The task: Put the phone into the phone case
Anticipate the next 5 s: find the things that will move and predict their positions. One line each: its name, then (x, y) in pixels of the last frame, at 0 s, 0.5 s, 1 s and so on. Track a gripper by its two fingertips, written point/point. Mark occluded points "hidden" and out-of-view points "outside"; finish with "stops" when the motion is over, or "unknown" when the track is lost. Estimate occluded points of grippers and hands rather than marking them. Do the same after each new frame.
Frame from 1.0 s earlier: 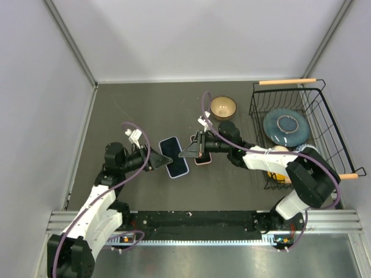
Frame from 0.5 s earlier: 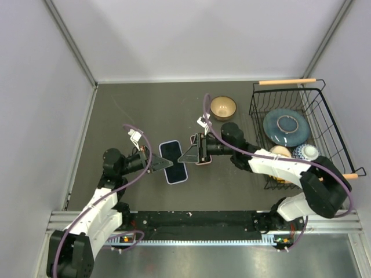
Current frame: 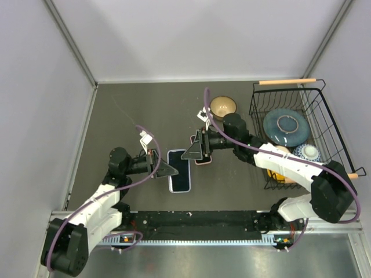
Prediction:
phone in lavender case: (179, 171) (182, 167) (184, 167) (184, 169) (183, 162) (180, 152) (179, 151) (178, 153) (178, 154) (178, 156) (178, 157)
robot's left gripper: (178, 171)/(178, 171) (181, 167)/(181, 167) (183, 167)/(184, 167) (183, 170)/(183, 170) (183, 164)/(184, 164) (180, 152)/(180, 152) (179, 151)/(180, 151) (176, 155)/(177, 155) (179, 152)/(180, 152) (171, 158)/(180, 154) (161, 143)/(175, 142)
robot's right gripper: (182, 156)/(185, 154) (188, 153)/(188, 152) (186, 156)/(191, 152) (183, 156)/(183, 155) (181, 158)/(188, 153) (189, 166)/(193, 163) (191, 165)/(191, 165) (193, 161)/(204, 158) (200, 158)/(213, 151) (207, 158)/(222, 151) (218, 153)/(235, 146)

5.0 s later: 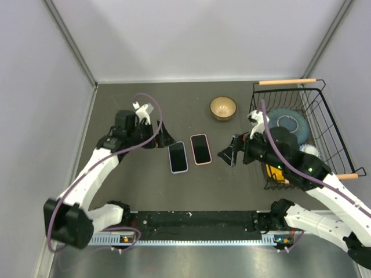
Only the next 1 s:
robot's left gripper: (161, 142)/(175, 141) (155, 141)/(166, 154) (156, 143)/(167, 155)
robot's right gripper: (218, 153)/(235, 146) (225, 151)/(242, 144) (228, 150)/(244, 143)

